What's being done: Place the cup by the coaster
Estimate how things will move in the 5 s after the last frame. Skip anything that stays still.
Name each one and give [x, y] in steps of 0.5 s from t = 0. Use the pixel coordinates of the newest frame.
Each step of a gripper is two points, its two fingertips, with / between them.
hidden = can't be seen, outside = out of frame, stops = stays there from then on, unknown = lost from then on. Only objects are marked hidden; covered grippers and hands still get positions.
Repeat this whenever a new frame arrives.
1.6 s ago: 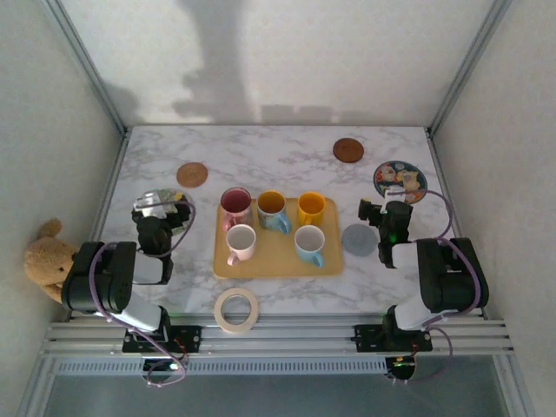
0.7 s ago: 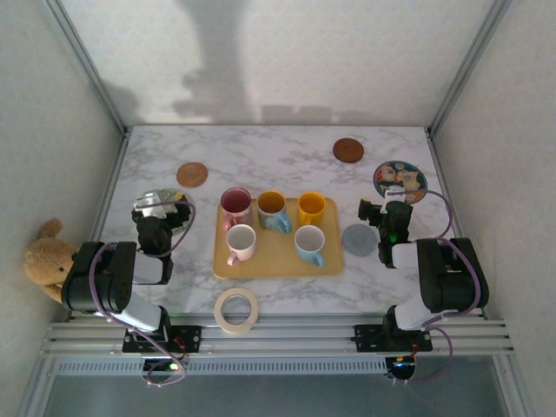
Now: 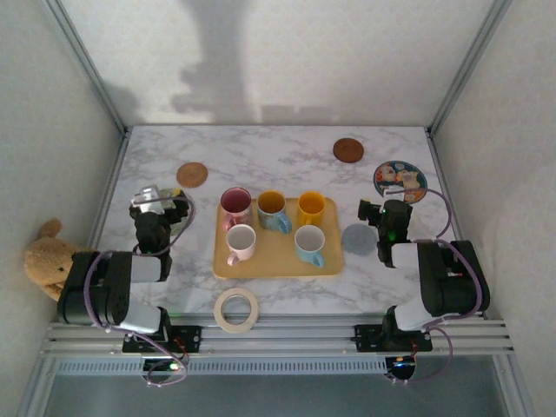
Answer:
light brown wooden coaster: [192, 175] [192, 175] [192, 175] [192, 175] [192, 175] [192, 175] [201, 174] [220, 172] [240, 170] [248, 171] [254, 172]
robot's left gripper: [145, 198]/[175, 190] [138, 166]/[170, 159] [142, 146]/[173, 137] [164, 152]/[181, 146] [189, 158]/[189, 158] [195, 167]/[195, 167] [201, 168]/[201, 168] [225, 165]/[225, 165] [247, 165]/[247, 165] [257, 168]/[257, 168] [261, 168]/[261, 168]
robot's right gripper: [368, 201]/[397, 205] [377, 171]/[408, 180] [364, 156]/[394, 164] [337, 162]/[365, 167] [313, 173]/[340, 176] [309, 170]/[336, 173] [310, 169]/[337, 172] [313, 169]/[340, 171] [314, 173]/[342, 175] stops

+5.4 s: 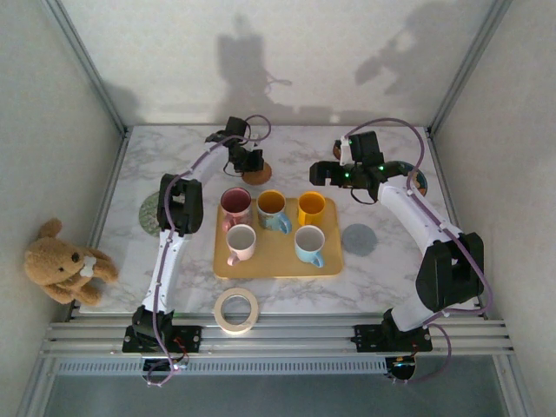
robot's left gripper: [263, 169]/[263, 169] [269, 169]/[269, 169] [269, 168]/[269, 168] [267, 167]/[267, 167] [265, 162]/[273, 160] [248, 123]/[267, 121] [207, 156]/[237, 153] [179, 209]/[208, 201] [172, 230]/[198, 221] [175, 221]/[199, 213] [175, 220]/[193, 215]
robot's right gripper: [314, 175]/[342, 177] [314, 175]/[342, 177] [314, 175]/[342, 177] [314, 176]/[342, 177] [314, 176]/[342, 177] [321, 174]/[350, 175] [338, 189]/[370, 190] [324, 207]/[351, 208] [293, 210]/[316, 205] [276, 209]/[297, 200] [273, 207]/[295, 198]

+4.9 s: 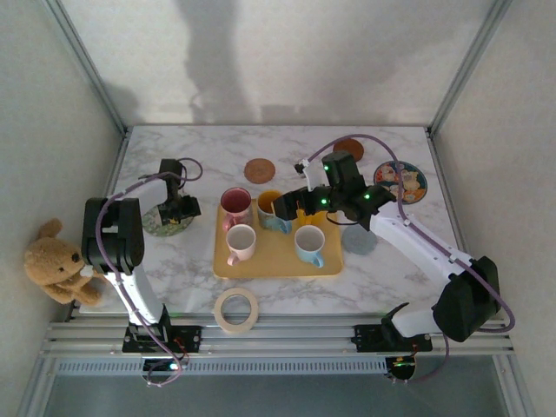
green floral coaster: [167, 213] [166, 213] [165, 213] [165, 213] [167, 208] [173, 201] [184, 189] [196, 180] [209, 176] [212, 173] [214, 172]
robot's left gripper: [175, 221]/[193, 215] [176, 220]/[188, 216] [181, 217]/[183, 216] [182, 215]/[182, 215] [183, 209]/[183, 209] [188, 200]/[188, 200] [198, 183]/[198, 183] [211, 173]/[211, 173] [224, 173]/[224, 173] [226, 170]/[226, 170] [228, 173]/[229, 173]
robot's right gripper: [273, 207]/[295, 198] [273, 206]/[295, 196] [275, 204]/[298, 194] [276, 203]/[299, 193] [278, 201]/[303, 191] [280, 199]/[306, 190] [280, 198]/[306, 190] [282, 197]/[308, 189] [289, 194]/[316, 187] stops

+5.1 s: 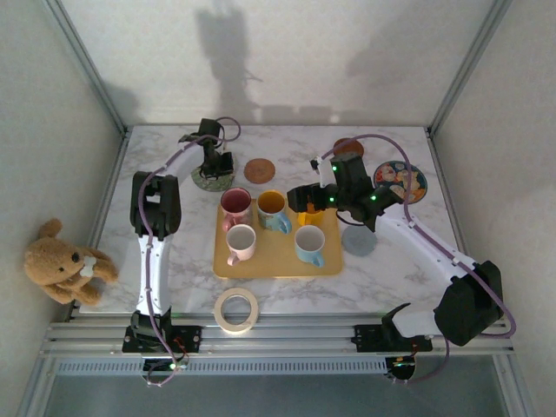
grey round coaster: [359, 240] [359, 240] [359, 240] [359, 240] [359, 240] [359, 240] [359, 240] [359, 240] [359, 237] [353, 215] [340, 194]
robot's left gripper: [228, 173]/[229, 173] [223, 173]/[231, 170] [217, 169]/[229, 165] [201, 136]/[227, 128] [194, 143]/[224, 142] [204, 164]/[230, 172] [220, 182]/[240, 203] [222, 191]/[241, 213] [223, 191]/[243, 212] [220, 187]/[242, 206] [217, 180]/[241, 196]
robot's right gripper: [291, 197]/[317, 190] [301, 199]/[328, 193] [308, 195]/[334, 191] [312, 185]/[340, 181] [332, 191]/[365, 189] [353, 215]/[378, 219] [361, 233]/[373, 236] [364, 245]/[364, 245] [363, 248]/[363, 248] [356, 225]/[356, 225] [347, 199]/[347, 199]

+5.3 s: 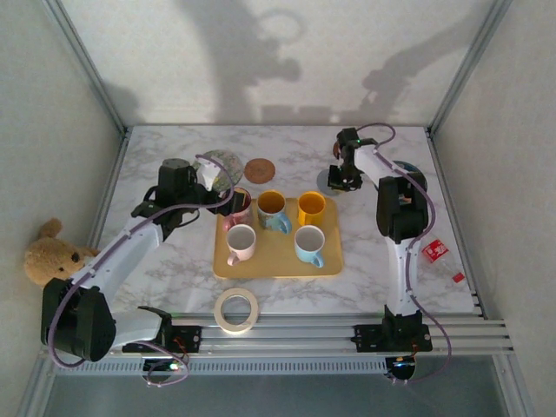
grey round coaster: [332, 182] [305, 174] [295, 175] stops
robot's left gripper: [218, 179]/[243, 193] [220, 176]/[244, 190] [220, 170]/[245, 183] [226, 171]/[251, 184] [225, 170]/[250, 183] [217, 158]/[245, 172] [221, 154]/[249, 168] [229, 155]/[256, 168] stops
robot's right gripper: [337, 190]/[337, 190] [309, 183]/[309, 183] [299, 183]/[299, 183] [297, 182]/[297, 182] [298, 182]/[299, 182] [305, 153]/[310, 153] [344, 143]/[344, 143] [349, 154]/[349, 154] [351, 156]/[351, 156] [353, 157]/[353, 157] [353, 164]/[353, 164]

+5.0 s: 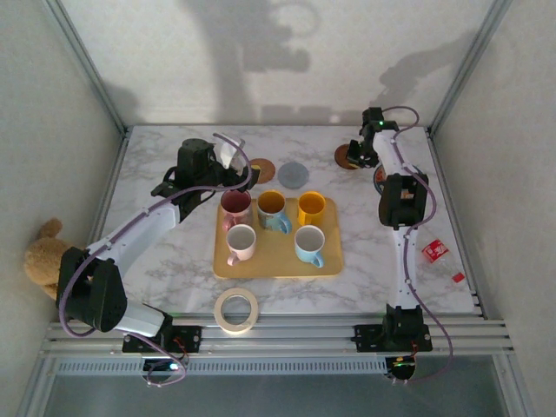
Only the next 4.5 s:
dark brown wooden coaster: [350, 156] [350, 156] [350, 156] [346, 163] [342, 171] [338, 174] [335, 177] stops
robot's left gripper: [230, 152]/[257, 168] [230, 154]/[256, 170] [229, 159]/[255, 175] [229, 162]/[254, 178] [226, 164]/[253, 179] [226, 152]/[254, 165] [223, 152]/[252, 163] [222, 152]/[251, 163] [221, 160]/[249, 172] [220, 157]/[248, 169]
robot's right gripper: [353, 164]/[353, 164] [355, 150]/[355, 150] [351, 157]/[351, 157] [346, 165]/[346, 165] [341, 173]/[341, 173] [338, 178]/[338, 178] [333, 178]/[333, 178] [330, 179]/[330, 179] stops

